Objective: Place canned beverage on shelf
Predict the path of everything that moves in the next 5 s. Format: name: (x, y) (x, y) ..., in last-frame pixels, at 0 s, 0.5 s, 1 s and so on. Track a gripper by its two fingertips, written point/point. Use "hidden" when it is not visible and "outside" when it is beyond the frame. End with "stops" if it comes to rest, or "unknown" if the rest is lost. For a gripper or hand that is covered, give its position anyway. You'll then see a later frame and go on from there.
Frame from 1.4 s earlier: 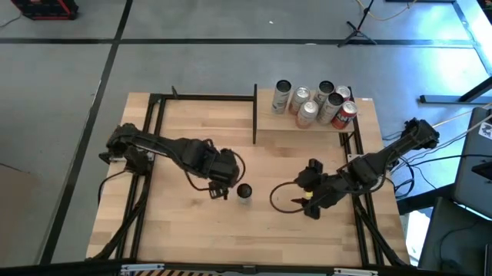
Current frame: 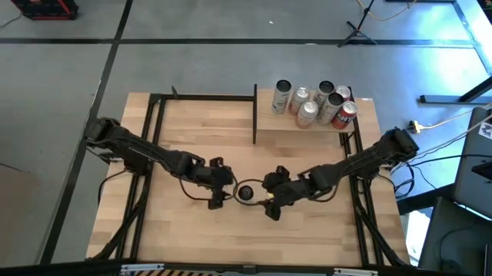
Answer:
silver can with black lid: (245, 195) (245, 196) (244, 197) (246, 193) (255, 179) (264, 165) (280, 126) (284, 113) stops
robot's left gripper: (231, 183)/(231, 196) (221, 175)/(221, 188) (221, 175)/(221, 188) (220, 175)/(221, 188) (220, 175)/(220, 188) (217, 171)/(216, 184) (217, 155)/(219, 167) (217, 148)/(221, 160) stops
robot's right gripper: (257, 201)/(263, 186) (240, 198)/(244, 183) (238, 198)/(243, 182) (237, 201)/(241, 185) (240, 203)/(244, 188) (251, 181)/(254, 169) (277, 127)/(281, 116) (283, 113)/(286, 103) (281, 112)/(285, 103) (280, 114)/(286, 97) (288, 114)/(292, 99)

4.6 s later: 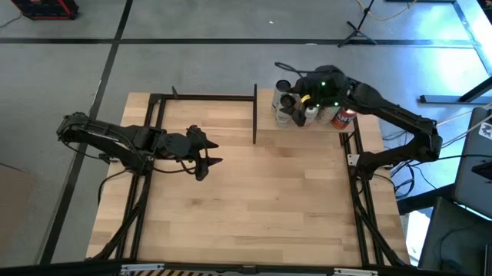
robot's left gripper: (219, 147)/(222, 159) (220, 150)/(223, 158) (211, 149)/(211, 149) (204, 161)/(204, 162) (196, 161)/(196, 161) (193, 164)/(192, 165) (193, 169)/(192, 169) stops
robot's right gripper: (280, 110)/(286, 94) (284, 127)/(286, 115) (295, 152)/(295, 150) (306, 159)/(305, 156) (309, 158)/(309, 155) (311, 158)/(310, 155) (308, 161)/(308, 159) (315, 178)/(313, 176) stops

